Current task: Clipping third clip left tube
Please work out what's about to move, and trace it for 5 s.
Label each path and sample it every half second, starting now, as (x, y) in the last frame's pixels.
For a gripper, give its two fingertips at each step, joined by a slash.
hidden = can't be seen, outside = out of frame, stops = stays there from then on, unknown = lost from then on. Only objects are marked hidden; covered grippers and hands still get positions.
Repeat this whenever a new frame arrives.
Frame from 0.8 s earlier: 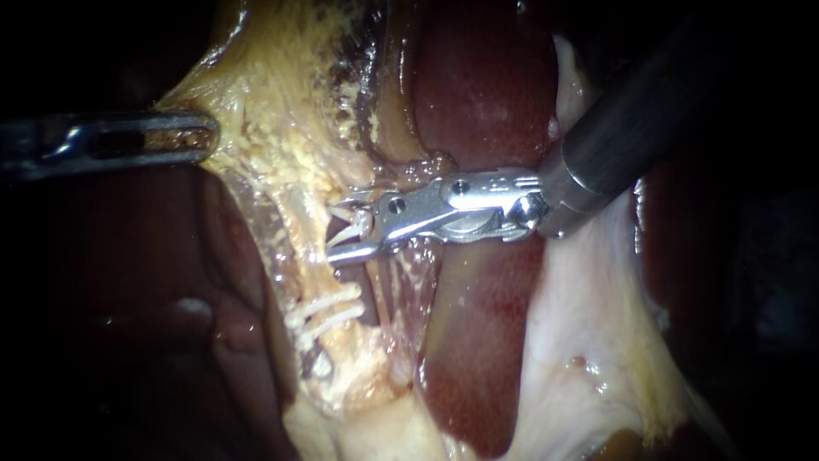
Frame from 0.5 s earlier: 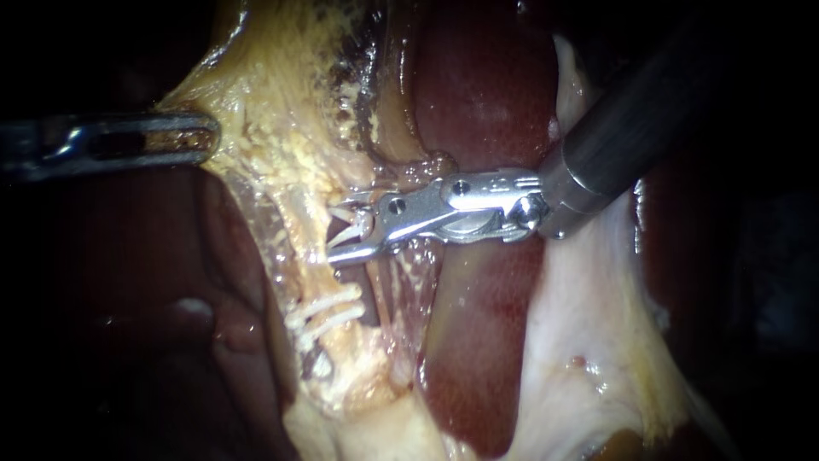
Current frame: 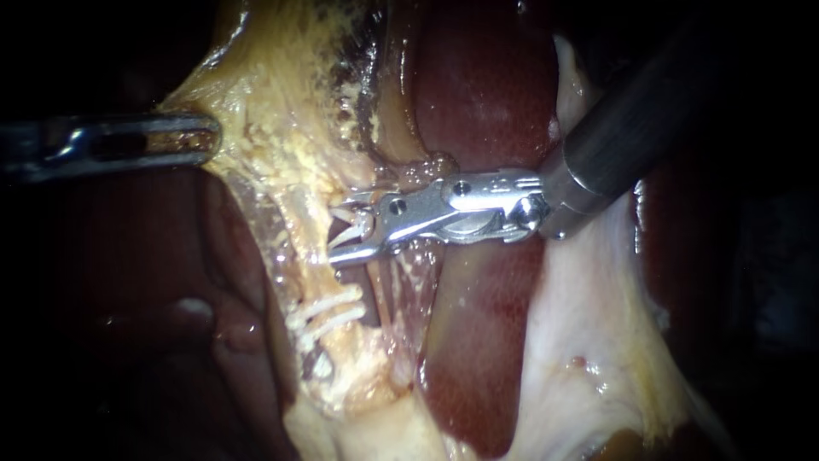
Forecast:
white surgical clip: (351, 228) (363, 225) (370, 230) (352, 262) (338, 270) (330, 282) (315, 303) (283, 313) (262, 300) (256, 274) (257, 261)
left gripper: (220, 133)/(218, 145) (204, 123)/(202, 135) (192, 116)/(189, 128) (193, 117)/(190, 130) (197, 119)/(195, 132) (197, 120)/(195, 132) (198, 120)/(195, 133) (200, 120)/(198, 133) (203, 120)/(200, 133) stops
right gripper: (330, 205)/(330, 259) (326, 199)/(337, 264) (320, 204)/(339, 275) (308, 244)/(321, 304) (305, 248)/(306, 312) (298, 263)/(294, 320) (276, 288)/(285, 339) (238, 302)/(258, 347) (218, 291)/(234, 332) (214, 266)/(225, 297) (214, 254)/(224, 282)

